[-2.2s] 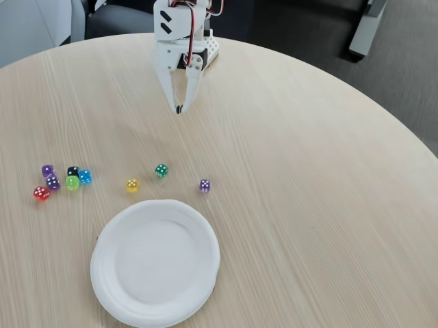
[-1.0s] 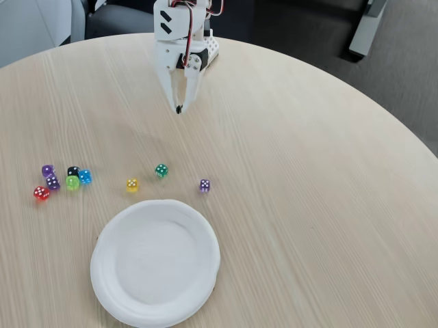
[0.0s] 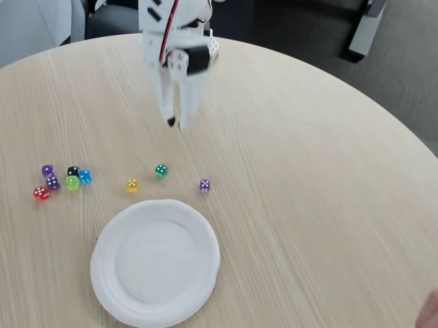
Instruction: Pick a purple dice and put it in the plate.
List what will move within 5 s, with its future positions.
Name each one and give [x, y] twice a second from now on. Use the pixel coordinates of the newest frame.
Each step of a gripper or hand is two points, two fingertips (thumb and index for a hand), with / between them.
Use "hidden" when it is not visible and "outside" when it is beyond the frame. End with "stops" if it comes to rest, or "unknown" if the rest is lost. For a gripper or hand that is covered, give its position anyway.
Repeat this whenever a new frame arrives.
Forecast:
dark purple die: [53, 182] [53, 182] [53, 182] [53, 182] [53, 182] [56, 177] [58, 170] [60, 167] hidden hidden [61, 169]
human hand: [433, 327]/[419, 323] [434, 295]/[418, 278] [436, 263]/[418, 234] [432, 239]/[411, 202] [408, 250]/[382, 214] [410, 249]/[387, 214] [419, 249]/[399, 216] [419, 261]/[398, 229] [404, 278]/[379, 245] [409, 277]/[384, 244] [418, 270]/[398, 240]
gripper: [181, 123]/[175, 124] [141, 158]/[129, 159] [85, 138]/[63, 136] [39, 148]/[12, 143] [54, 162]/[30, 159] [56, 164]/[33, 160] [55, 163]/[37, 160] [55, 162]/[40, 160] [60, 167]/[42, 164] [65, 170]/[48, 168] [63, 169]/[49, 167]

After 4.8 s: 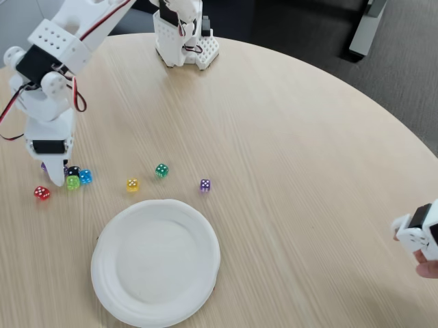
dark purple die: [61, 169] [61, 168] [61, 166] [67, 158] [77, 146] [145, 155] [194, 176] [170, 190] [168, 189] [168, 187] [165, 200]
human hand: [419, 270]/[396, 237] [418, 270]/[402, 244] [424, 262]/[414, 238] [430, 275]/[422, 252] [434, 308]/[423, 286] [413, 326]/[389, 322] [369, 325]/[350, 318] [376, 313]/[358, 302] [368, 309]/[351, 299] [360, 307]/[343, 297] [350, 285]/[332, 273]
gripper: [63, 169]/[46, 166] [63, 169]/[53, 167] [63, 169]/[59, 168] [61, 158]/[56, 157] [60, 131]/[54, 130] [154, 154]/[148, 154] [205, 169]/[201, 171] [180, 186]/[176, 187] [178, 164]/[175, 165] [176, 173]/[172, 174] [173, 197]/[169, 198]

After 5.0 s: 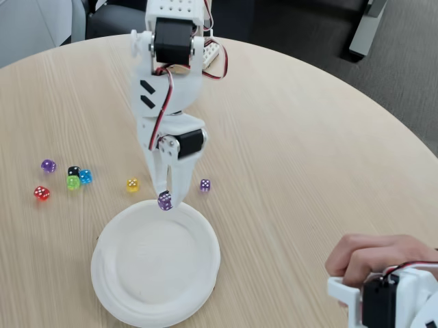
dark purple die: [165, 202] [164, 214] [134, 238] [127, 244] stops
human hand: [349, 283]/[331, 271] [349, 300]/[332, 290] outside outside outside outside outside outside outside outside outside
gripper: [173, 197]/[168, 198] [172, 198]/[164, 201] [175, 181]/[175, 181] [181, 80]/[181, 80] [182, 103]/[181, 103] [181, 109]/[181, 109] stops

